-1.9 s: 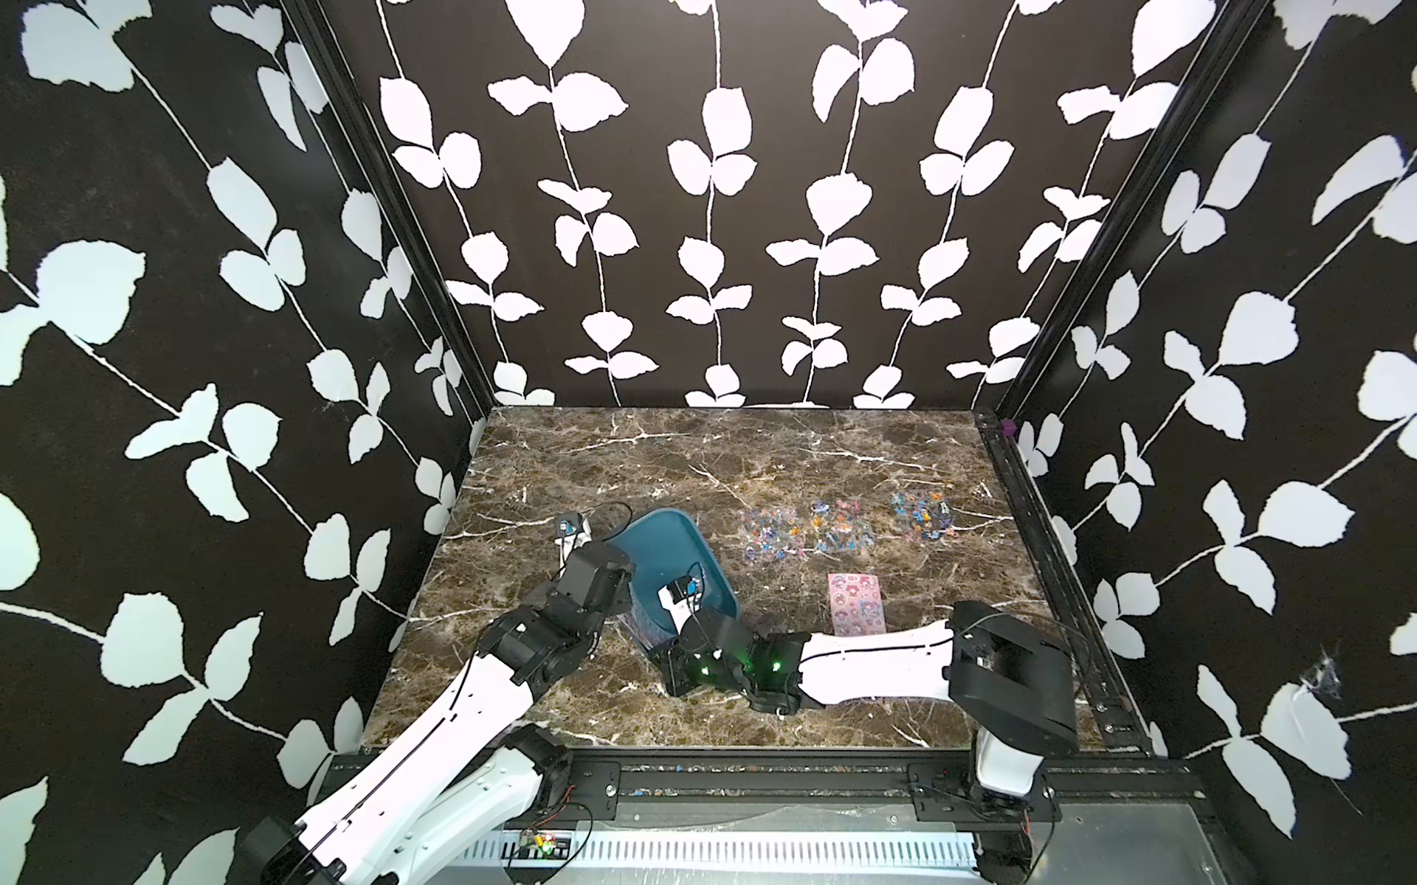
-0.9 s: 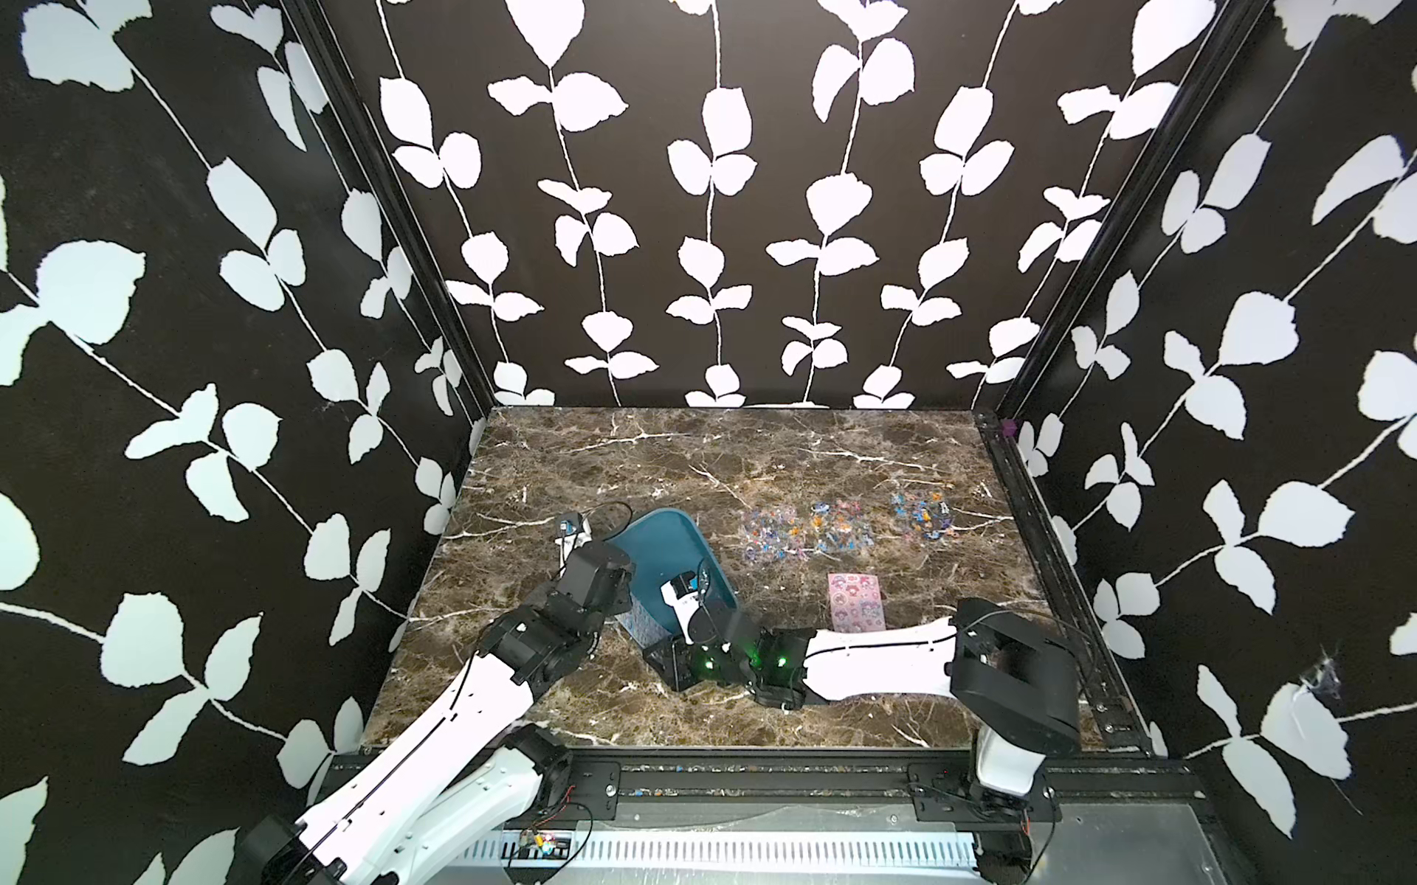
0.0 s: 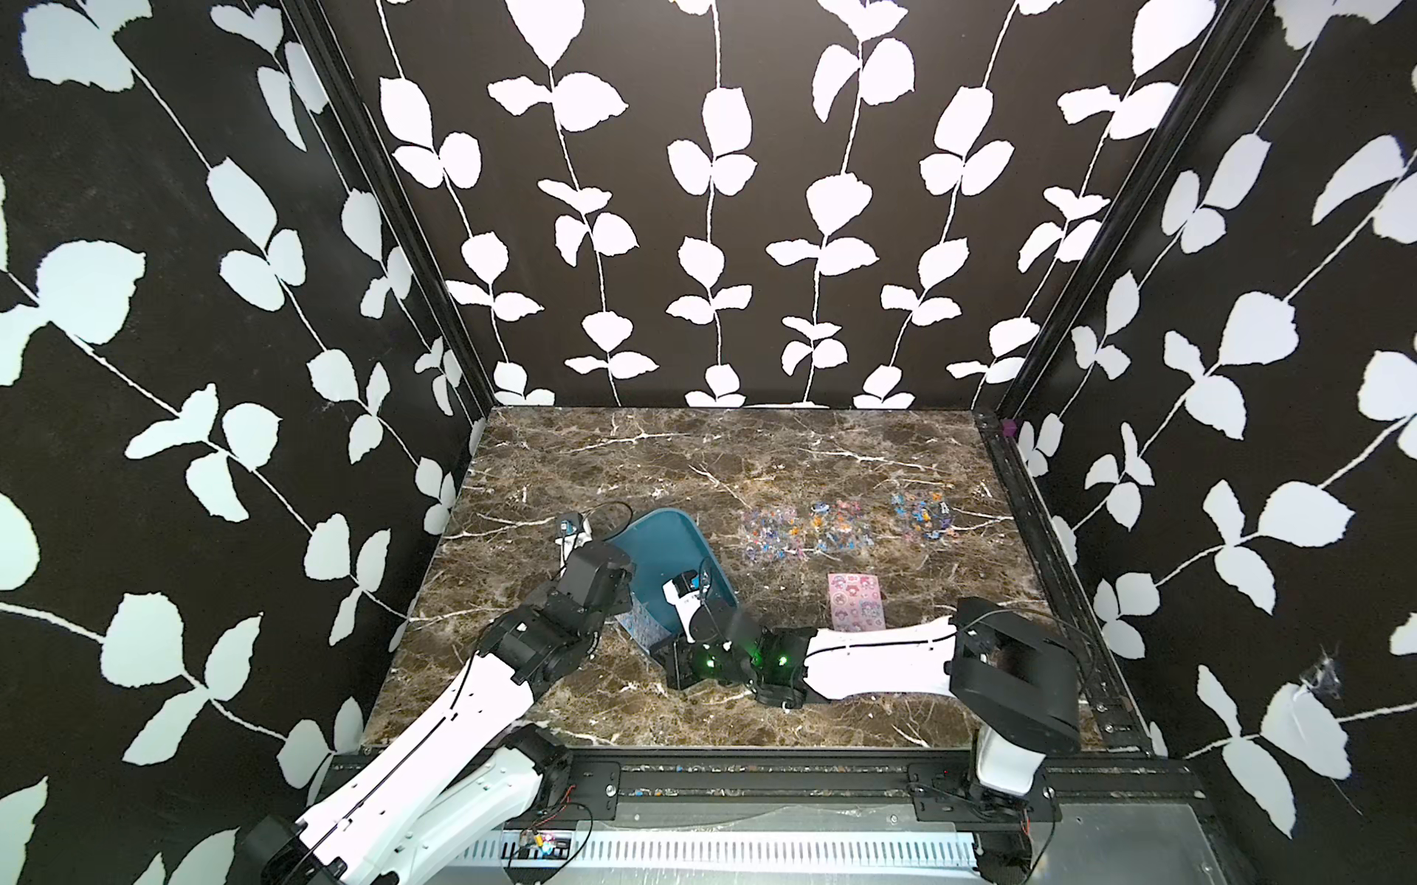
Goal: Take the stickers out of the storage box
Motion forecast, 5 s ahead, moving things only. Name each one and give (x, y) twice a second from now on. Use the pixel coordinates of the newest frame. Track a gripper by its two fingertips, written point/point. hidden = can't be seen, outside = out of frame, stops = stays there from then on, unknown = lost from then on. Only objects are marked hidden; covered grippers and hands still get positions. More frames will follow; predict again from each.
light blue sticker sheet: (642, 626) (642, 626) (642, 626) (644, 625) (651, 622) (719, 598) (787, 575) (855, 551) (927, 606) (999, 662) (999, 666)
right gripper: (649, 653)/(660, 642) (646, 655)/(658, 644) (647, 657)/(659, 646) (649, 657)/(659, 646) (649, 655)/(658, 646) (718, 631)/(726, 622) (787, 606)/(795, 599) (857, 582)/(864, 575) (848, 564)/(856, 554) (839, 546)/(848, 533) (963, 622)/(984, 611)

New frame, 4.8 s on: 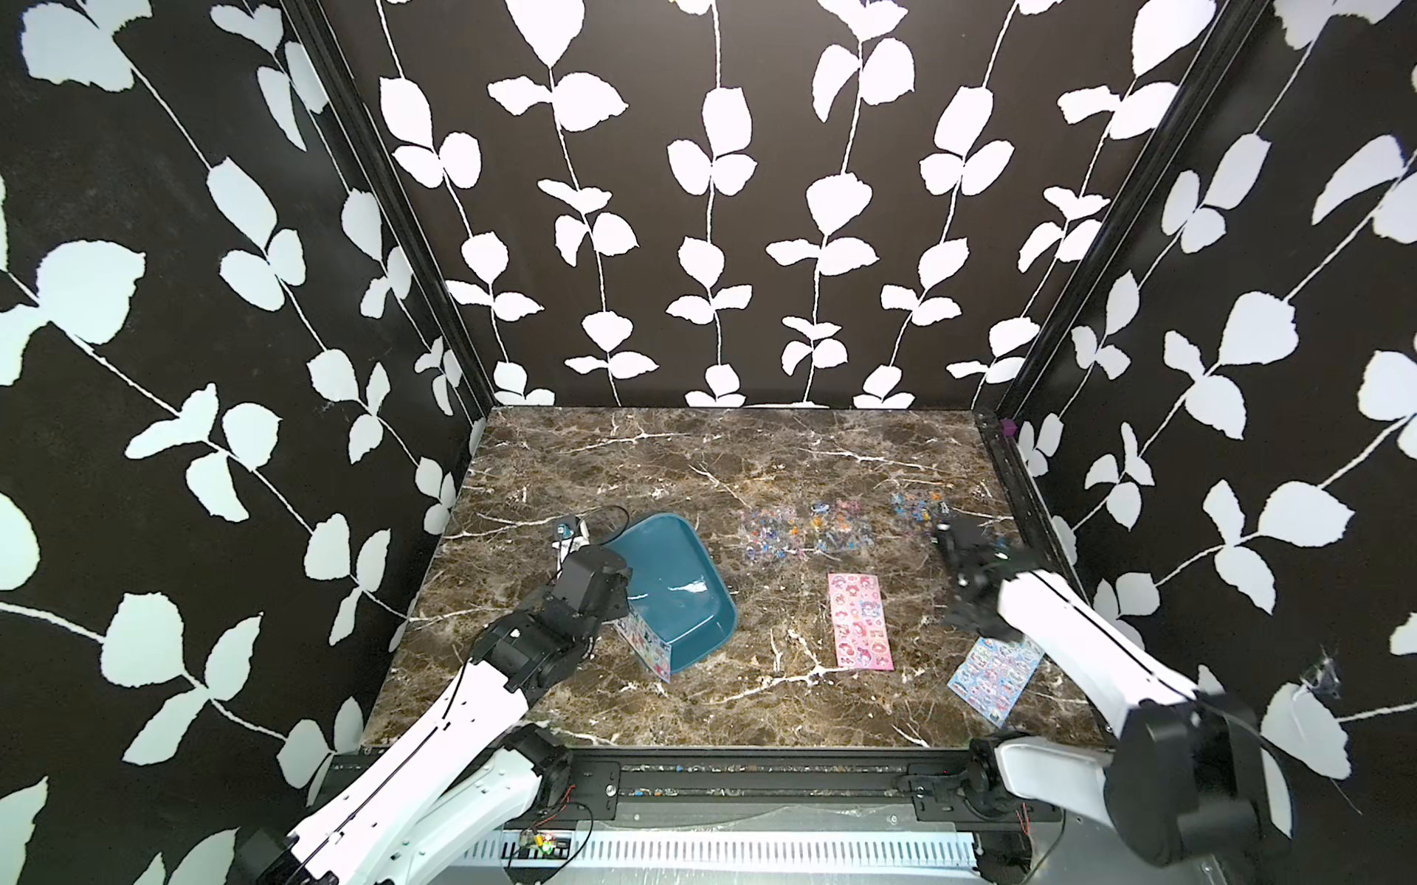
light blue sticker sheet: (999, 666) (999, 666) (996, 666) (996, 666) (996, 666) (996, 666) (996, 666) (996, 666) (972, 642) (925, 602) (925, 606)
right gripper: (948, 613)/(970, 606) (985, 635)/(1005, 617) (983, 642)/(1005, 626) (983, 643)/(1005, 629) (984, 641)/(1006, 627) (988, 633)/(1007, 617) (988, 633)/(1005, 617) (981, 626)/(999, 613) (952, 611)/(965, 595) (908, 573)/(919, 549) (914, 584)/(928, 558)

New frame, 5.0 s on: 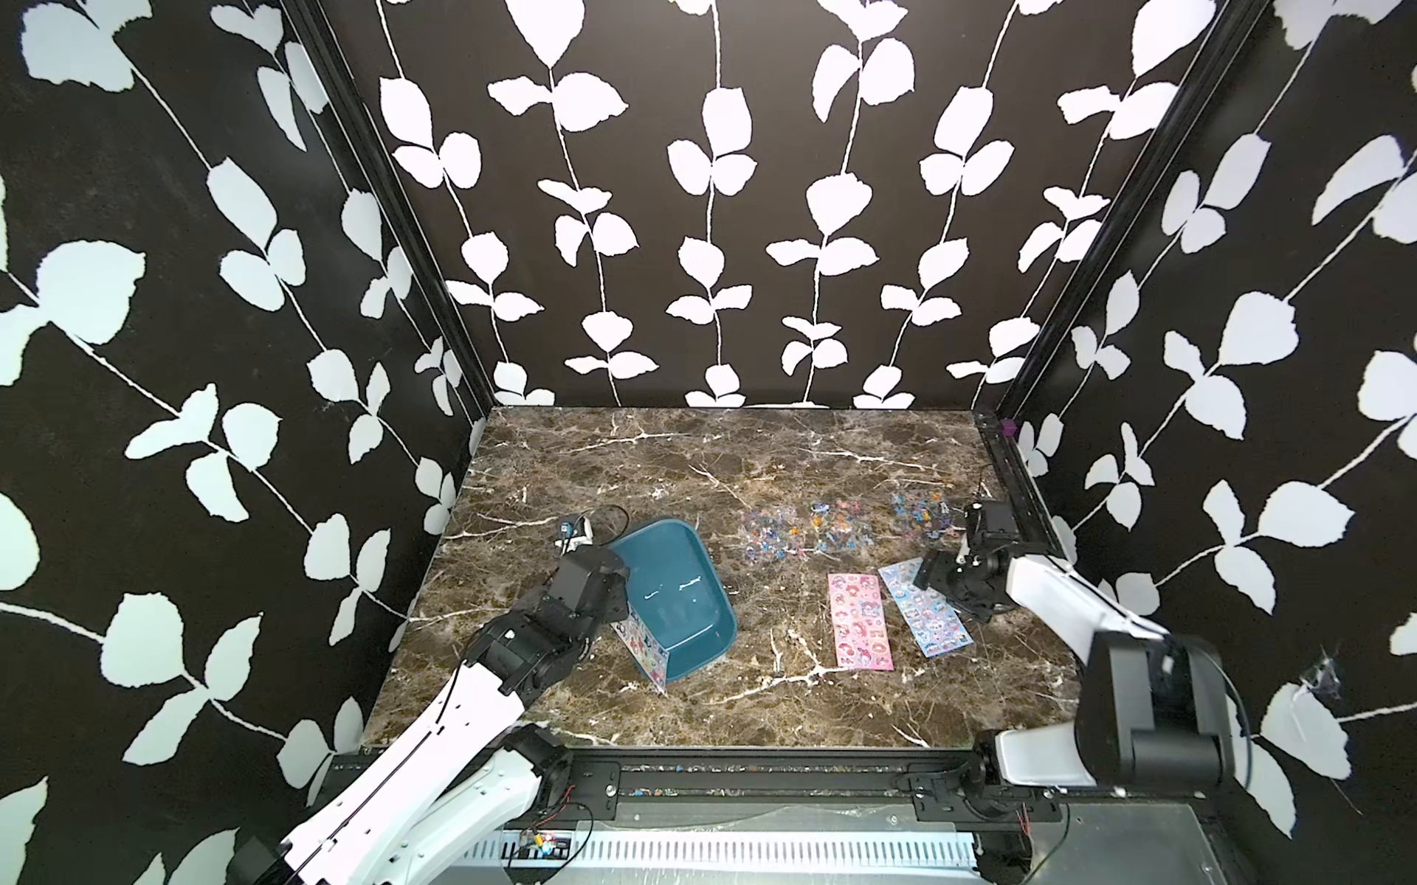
teal storage box: (669, 600) (675, 596) (683, 593) (686, 591) (686, 591) (684, 593) (684, 591) (671, 589) (665, 590) (650, 585) (626, 575)
pale pink multicolored sticker sheet: (635, 637) (640, 634) (652, 630) (655, 628) (655, 626) (655, 619) (655, 617) (668, 662) (724, 711) (738, 721) (744, 707)
left gripper: (616, 602)/(627, 595) (619, 601)/(631, 594) (627, 596)/(638, 590) (629, 593)/(640, 586) (629, 593)/(640, 586) (627, 595)/(638, 589) (624, 595)/(635, 589) (619, 595)/(630, 589) (614, 597)/(625, 590) (599, 598)/(610, 592) (577, 601)/(588, 594)
right gripper: (914, 584)/(928, 558) (860, 586)/(872, 559) (694, 683)/(709, 664) (648, 688)/(661, 670) (658, 675)/(669, 659) (658, 670)/(666, 657) (658, 668)/(666, 657) (676, 657)/(685, 646) (713, 676)/(720, 658) (723, 691)/(726, 672) (726, 692)/(724, 674)

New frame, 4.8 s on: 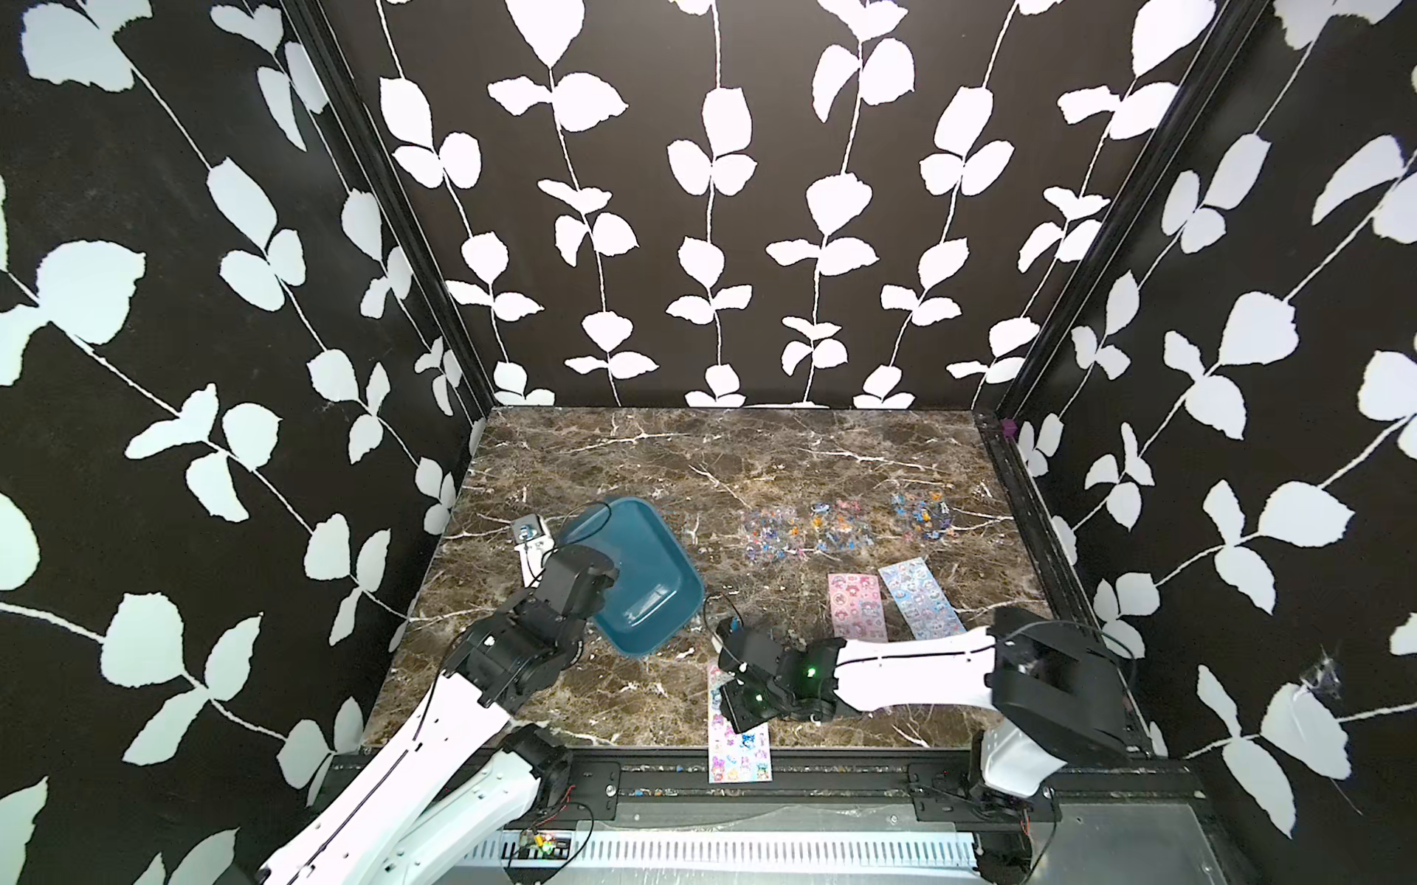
teal storage box: (629, 575) (621, 575) (619, 579) (622, 583) (635, 589) (641, 589) (637, 587) (634, 564) (642, 549) stops
pale pink multicolored sticker sheet: (740, 721) (751, 685) (743, 641) stops
left gripper: (580, 600)/(591, 593) (572, 603)/(583, 596) (569, 607)/(580, 601) (571, 610)/(582, 604) (584, 605)/(595, 599) (588, 593)/(600, 589) (584, 577)/(601, 575) (584, 534)/(604, 532) (593, 504)/(616, 500) (593, 501)/(624, 497) (564, 499)/(606, 497)
right gripper: (722, 708)/(722, 690) (731, 668)/(728, 651) (733, 633)/(729, 617) (738, 623)/(734, 607) (764, 632)/(760, 610) (772, 627)/(766, 603) (768, 616)/(762, 591) (770, 608)/(761, 581) (808, 593)/(802, 564) (871, 571)/(876, 538) (895, 555)/(909, 518)

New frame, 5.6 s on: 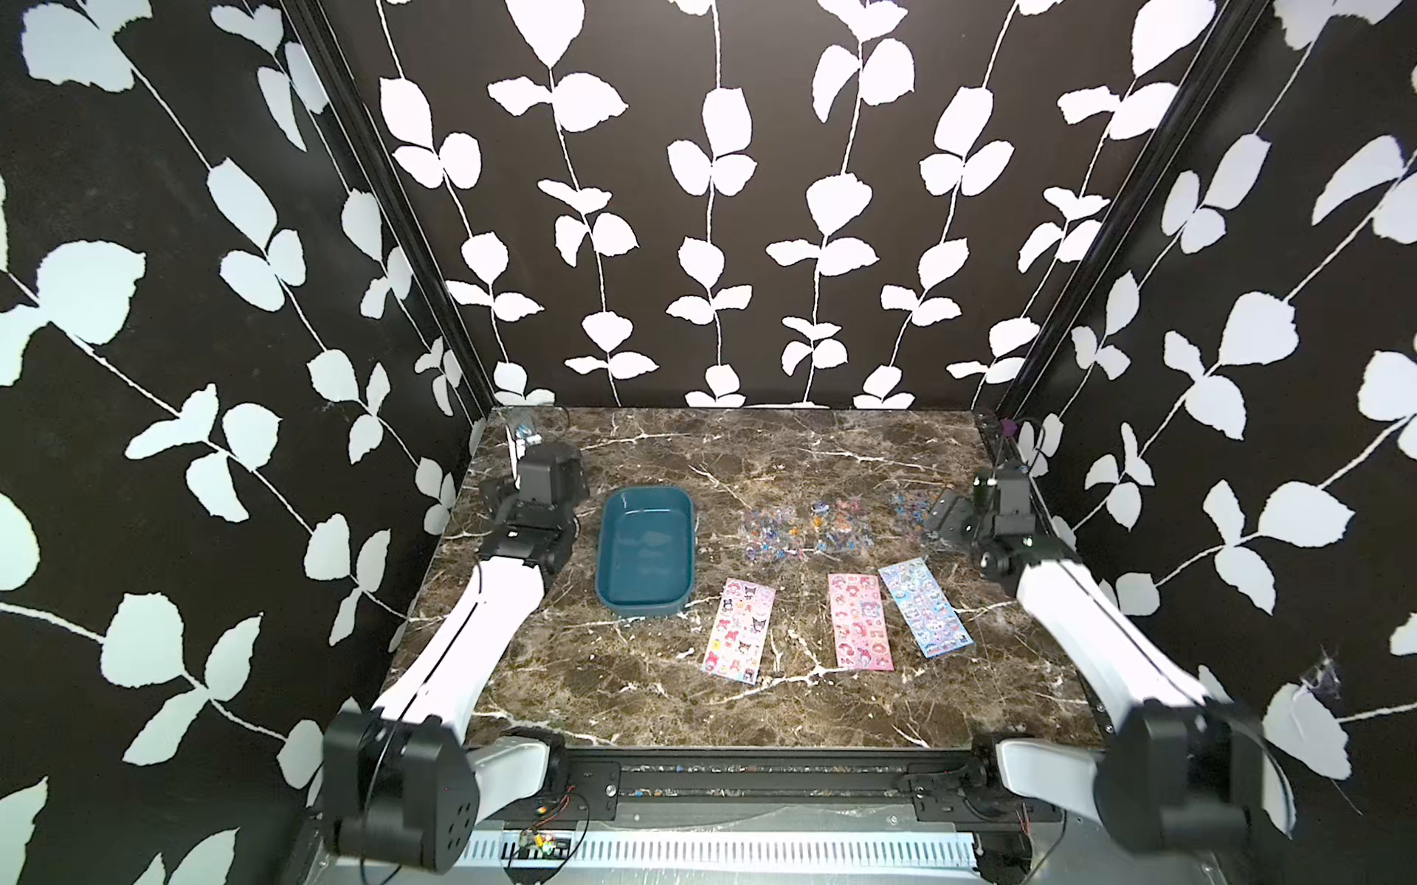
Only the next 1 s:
left gripper: (529, 496)/(585, 496) (522, 540)/(585, 540) (529, 554)/(599, 556)
right gripper: (923, 535)/(948, 493) (928, 561)/(953, 525) (921, 581)/(956, 570)

